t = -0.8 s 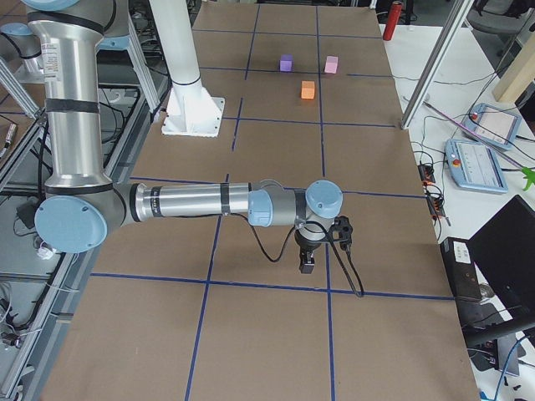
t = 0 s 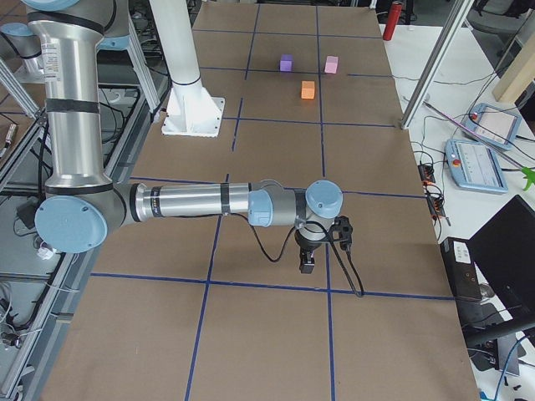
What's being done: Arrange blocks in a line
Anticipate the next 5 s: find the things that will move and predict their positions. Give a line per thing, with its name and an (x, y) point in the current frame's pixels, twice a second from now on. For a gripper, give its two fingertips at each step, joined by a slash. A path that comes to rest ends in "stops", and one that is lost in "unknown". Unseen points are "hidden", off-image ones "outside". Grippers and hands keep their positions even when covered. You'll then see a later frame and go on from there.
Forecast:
orange block: (308, 90) (308, 90) (308, 90) (308, 90) (308, 90) (309, 79) (311, 67) (312, 58) (310, 60) stops
right gripper: outside (318, 38)/(318, 35) (315, 56)/(315, 51) (312, 75)/(312, 68) (309, 93)/(308, 85) (309, 84)/(309, 76) (310, 72)/(311, 65) (311, 63)/(312, 55) stops

